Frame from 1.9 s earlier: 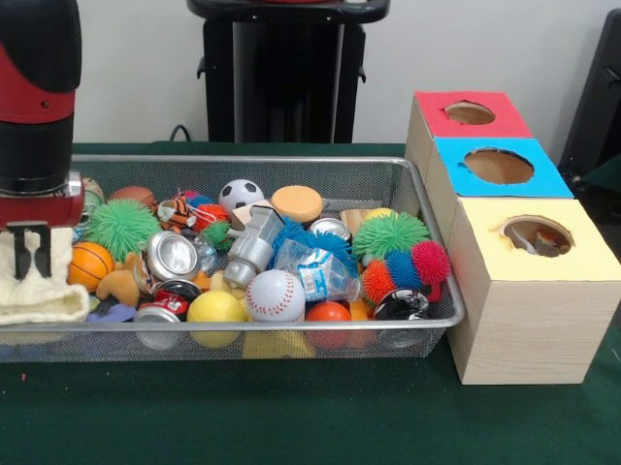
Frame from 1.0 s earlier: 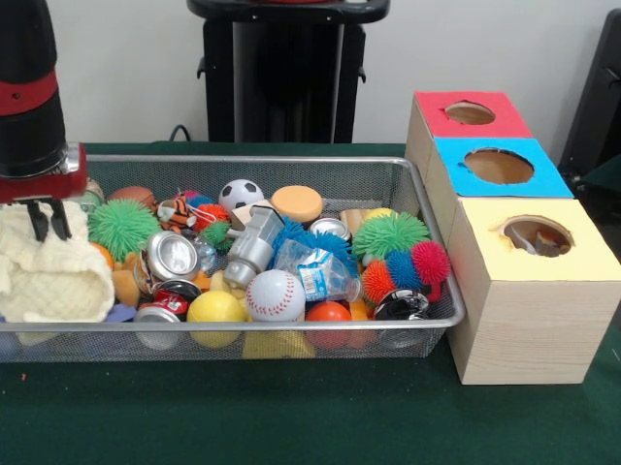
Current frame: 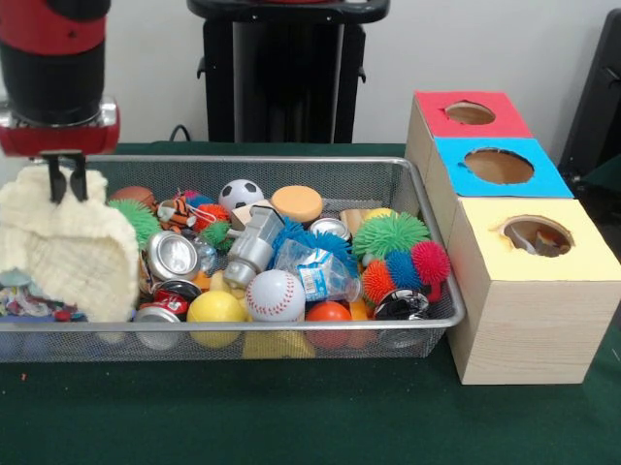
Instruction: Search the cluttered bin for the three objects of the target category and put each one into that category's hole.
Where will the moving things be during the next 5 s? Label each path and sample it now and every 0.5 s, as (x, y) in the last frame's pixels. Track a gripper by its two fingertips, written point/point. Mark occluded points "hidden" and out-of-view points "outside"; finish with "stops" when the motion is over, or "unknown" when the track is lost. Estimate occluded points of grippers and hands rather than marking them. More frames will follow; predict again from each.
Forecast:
cream cloth: (68, 240) (99, 205) (102, 179) (102, 171) (160, 163) (177, 152) (159, 215) (155, 236) stops
light blue cloth: (49, 258) (74, 234) (78, 216) (78, 210) (140, 217) (157, 213) (139, 246) (132, 258) stops
gripper: (66, 203)/(66, 203) (110, 152)/(110, 152) (95, 123)/(95, 123) (93, 116)/(93, 116) (164, 105)/(164, 105) (181, 93)/(181, 93) (164, 95)/(150, 92) (173, 99)/(137, 91) (178, 113)/(140, 106) (123, 175)/(83, 171) (118, 218)/(79, 218)

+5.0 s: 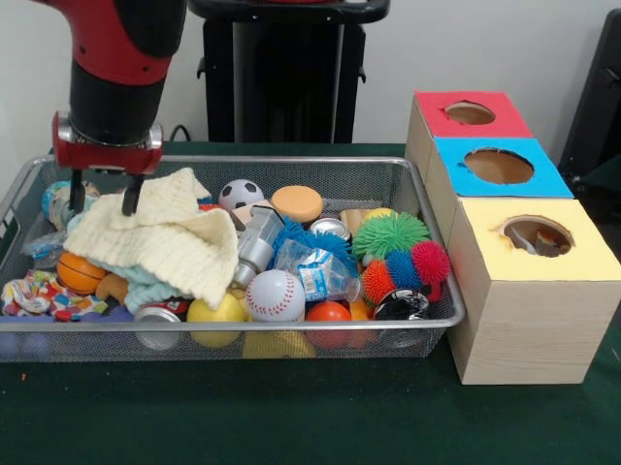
gripper: (118, 218)/(79, 217) (128, 269)/(87, 270) (140, 282)/(99, 284) (121, 282)/(79, 283) (77, 287)/(33, 287) (57, 294)/(12, 294) (51, 296)/(8, 296) (58, 298)/(18, 299) (60, 300)/(21, 302) (48, 304)/(29, 305) (35, 306)/(35, 306)

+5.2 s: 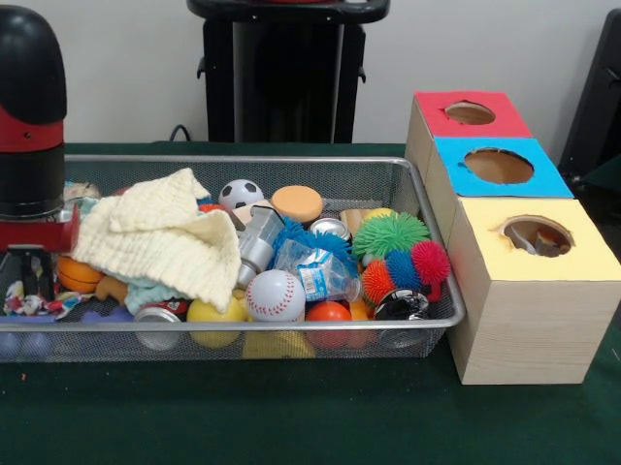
multicoloured patterned cloth: (40, 293) (89, 279) (115, 253) (107, 216) (137, 167) (191, 115) (258, 95) (302, 100) (347, 111) (390, 127) (426, 149)
small orange basketball: (81, 268) (77, 271) (66, 278) stops
gripper: (36, 304)/(36, 304) (91, 281)/(91, 281) (124, 261)/(124, 261) (102, 218)/(102, 218) (102, 163)/(102, 163) (181, 122)/(181, 122) (255, 95)/(255, 95) (299, 102)/(299, 102) (346, 118)/(346, 118) (388, 135)/(388, 135) (423, 157)/(423, 157)

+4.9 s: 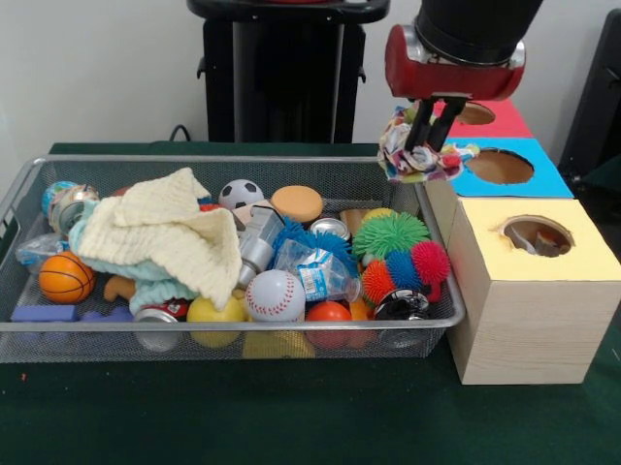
multicoloured patterned cloth: (422, 147) (440, 158) (459, 165) (477, 171) (505, 187) (525, 198) (541, 200) (557, 210) (572, 234) (559, 228) (543, 220)
gripper: (417, 153)/(417, 153) (437, 164)/(437, 164) (455, 170)/(455, 170) (469, 174)/(469, 174) (505, 195)/(505, 195) (524, 206)/(524, 206) (537, 203)/(537, 203) (554, 212)/(554, 212) (571, 239)/(571, 239) (555, 234)/(555, 234) (529, 215)/(529, 215)

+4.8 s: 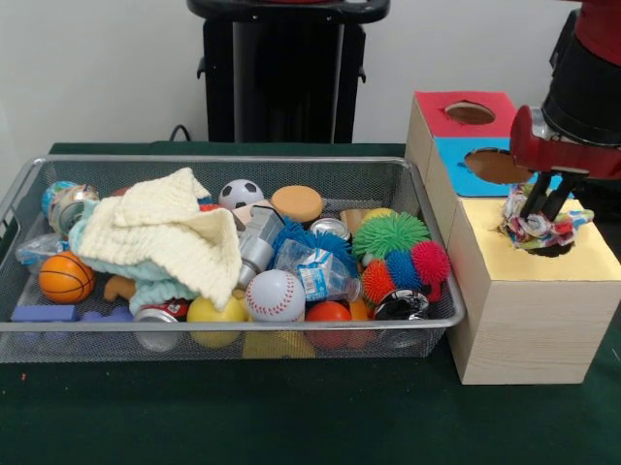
multicoloured patterned cloth: (543, 219) (542, 221) (543, 226) (543, 228) (541, 225) (541, 226) (541, 230) (539, 232) (533, 236) (529, 237) (528, 237)
gripper: (531, 219)/(531, 219) (530, 222)/(530, 222) (526, 236)/(526, 236) (538, 241)/(518, 239) (550, 241)/(510, 237) (535, 240)/(517, 238) (522, 239)/(522, 239) (518, 247)/(518, 247) (511, 254)/(511, 254) (517, 258)/(513, 257) (537, 260)/(506, 258)

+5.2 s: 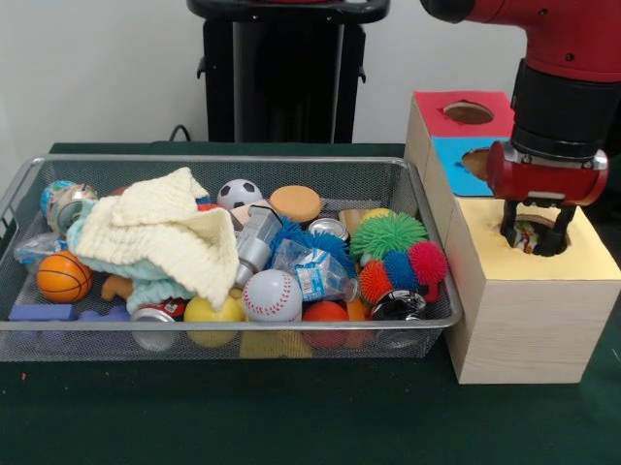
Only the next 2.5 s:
gripper: (537, 260)/(506, 258) (542, 237)/(511, 234) (500, 215)/(463, 208) (464, 218)/(427, 210) (413, 205)/(373, 194) (313, 150)/(313, 150)

